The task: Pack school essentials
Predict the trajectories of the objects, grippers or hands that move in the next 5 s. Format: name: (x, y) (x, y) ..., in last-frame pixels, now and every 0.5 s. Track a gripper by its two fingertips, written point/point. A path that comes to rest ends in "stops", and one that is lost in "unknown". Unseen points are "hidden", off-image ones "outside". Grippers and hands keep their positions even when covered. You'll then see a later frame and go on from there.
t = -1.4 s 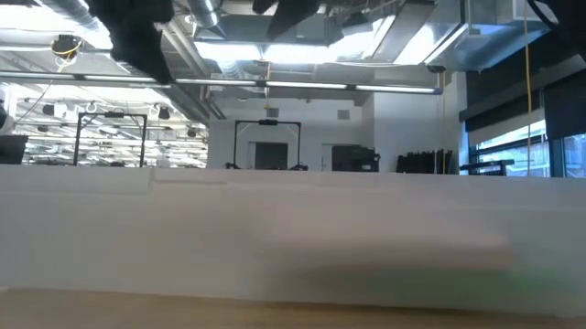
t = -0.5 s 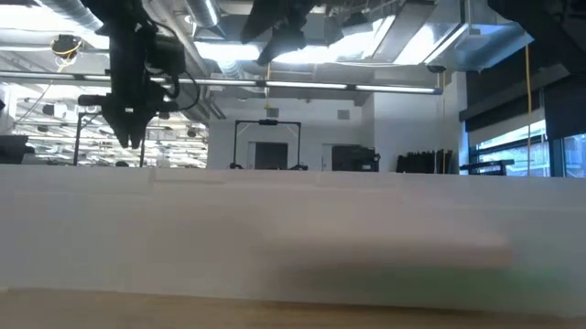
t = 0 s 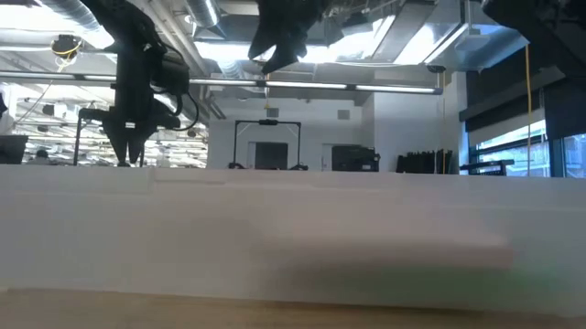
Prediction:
robot's left gripper: (124, 160)/(133, 161) (127, 161)/(136, 162) (127, 161)/(136, 162) (122, 161)/(148, 162) (119, 176)/(157, 175) (113, 190)/(150, 196) (127, 194)/(165, 193) (128, 168)/(162, 172) (121, 182)/(156, 186) (127, 196)/(161, 198) (140, 196)/(171, 198)

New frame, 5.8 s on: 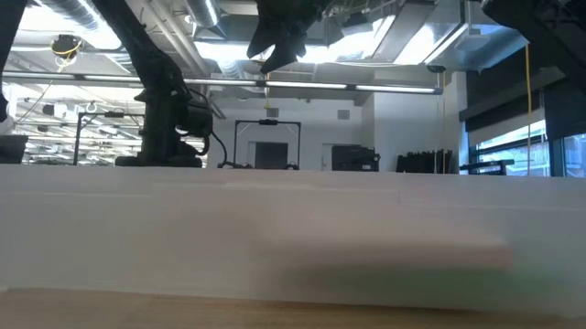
yellow and green Crayola crayon box: hidden hidden (168, 173) (168, 135) (168, 76) (175, 39) (183, 11) (176, 14) (169, 41) (169, 59) (169, 64)
robot's left gripper: (143, 203)/(170, 205) (148, 203)/(161, 205) (157, 197)/(162, 197) (167, 151)/(171, 149) (169, 96)/(170, 92) (197, 34)/(195, 22) (185, 45)/(175, 26) (191, 31)/(170, 4) (179, 51)/(146, 16) (175, 91)/(142, 61) (176, 103)/(144, 75)
robot's right gripper: (248, 52)/(262, 68) (248, 52)/(262, 68) (248, 52)/(262, 68) (247, 52)/(261, 67) outside/(257, 26) outside outside outside outside outside outside

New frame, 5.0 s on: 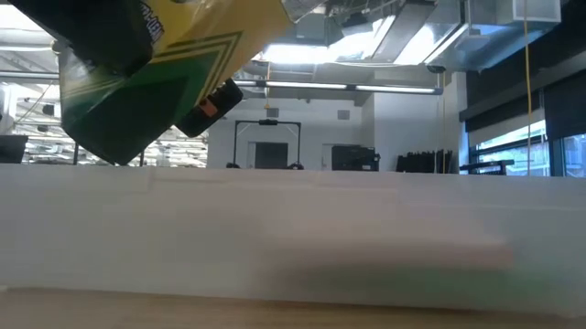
yellow and green Crayola crayon box: (169, 64) (188, 71) (179, 92) (171, 113) (197, 133) (220, 154) (221, 188) (218, 211) stops
robot's left gripper: (176, 103)/(144, 75) (196, 114)/(169, 90) (179, 120)/(151, 92) (185, 138)/(143, 94) (209, 144)/(158, 91) (243, 134)/(211, 86) (228, 100)/(199, 54) (71, 114)/(32, 84) outside outside outside

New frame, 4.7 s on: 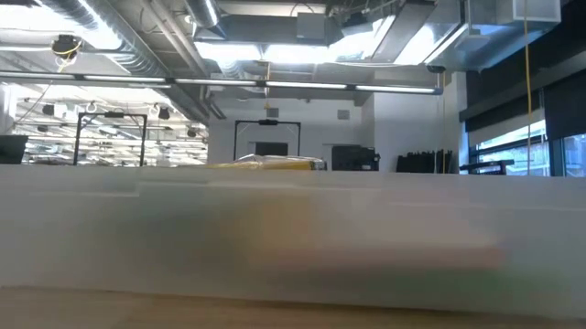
small red plastic block: hidden hidden hidden hidden hidden (32, 54) (136, 38) (147, 52) (125, 118) (135, 149) (190, 256)
robot's left gripper: outside outside outside outside outside (72, 55)/(54, 41) (173, 41)/(160, 27) (179, 48)/(158, 27) (171, 112)/(149, 97) (173, 120)/(140, 98) (170, 136)/(128, 109)

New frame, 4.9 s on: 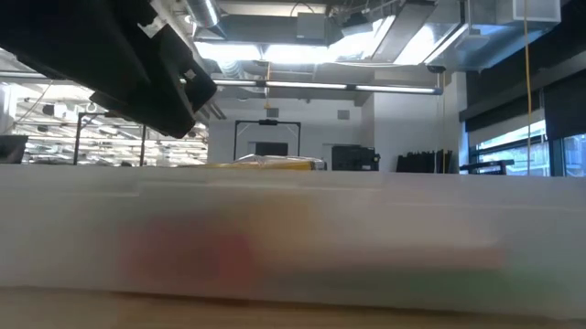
yellow and green Crayola crayon box: (218, 211) (218, 211) (218, 211) (217, 211) (216, 210) (216, 210) (213, 210) (210, 210) (206, 208) (199, 202) (193, 197)
small red plastic block: (190, 256) (190, 256) (190, 256) (186, 257) (184, 258) (184, 258) (184, 256) (185, 254) (184, 250) (181, 243) (178, 235)
translucent pencil box with orange lid: (285, 236) (285, 236) (285, 236) (284, 235) (283, 235) (283, 235) (277, 233) (271, 231) (265, 228) (260, 221) (256, 214)
robot's left gripper: (181, 127)/(141, 99) (164, 104)/(143, 85) (155, 136)/(131, 123) (145, 181)/(117, 174) (148, 182)/(121, 174) (150, 182)/(124, 175) (142, 184)/(114, 177) (136, 186)/(107, 179) (134, 190)/(106, 184) (142, 181)/(113, 174) (142, 212)/(114, 208)
robot's right gripper: outside outside outside (360, 4)/(338, 49) (398, 121)/(391, 139) (406, 161)/(407, 157) (436, 209)/(434, 188) (399, 223)/(401, 209) (381, 219)/(384, 209) (372, 218)/(375, 209) (365, 228)/(360, 221)

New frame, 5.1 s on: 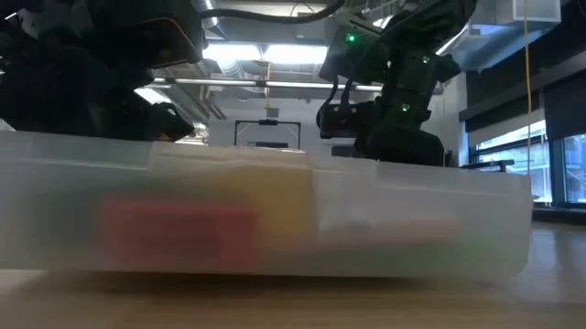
yellow and green Crayola crayon box: (191, 196) (163, 126) (154, 160) (142, 200) (119, 199) (106, 200) (92, 201) (92, 201) (92, 201) (80, 199) (69, 197)
small red plastic block: (178, 234) (128, 166) (51, 210) (5, 257) hidden hidden hidden hidden hidden hidden hidden
translucent pencil box with orange lid: (255, 213) (227, 165) (207, 185) (194, 210) (182, 212) (176, 223) (169, 239) (169, 239) (169, 239) (161, 237) (153, 234)
robot's left gripper: (142, 213)/(114, 210) (139, 218)/(111, 216) (145, 207)/(119, 202) (138, 190)/(110, 184) (121, 156)/(91, 146) (127, 51)/(107, 28) (76, 73)/(65, 59) (12, 101)/outside outside outside outside
robot's right gripper: (363, 228)/(352, 220) (346, 198)/(329, 197) (339, 169)/(319, 175) (336, 163)/(316, 171) (325, 155)/(306, 163) (312, 138)/(293, 147) (311, 137)/(295, 148) (318, 164)/(315, 167) (308, 208)/(312, 201) (292, 218)/(297, 209) (279, 208)/(284, 200)

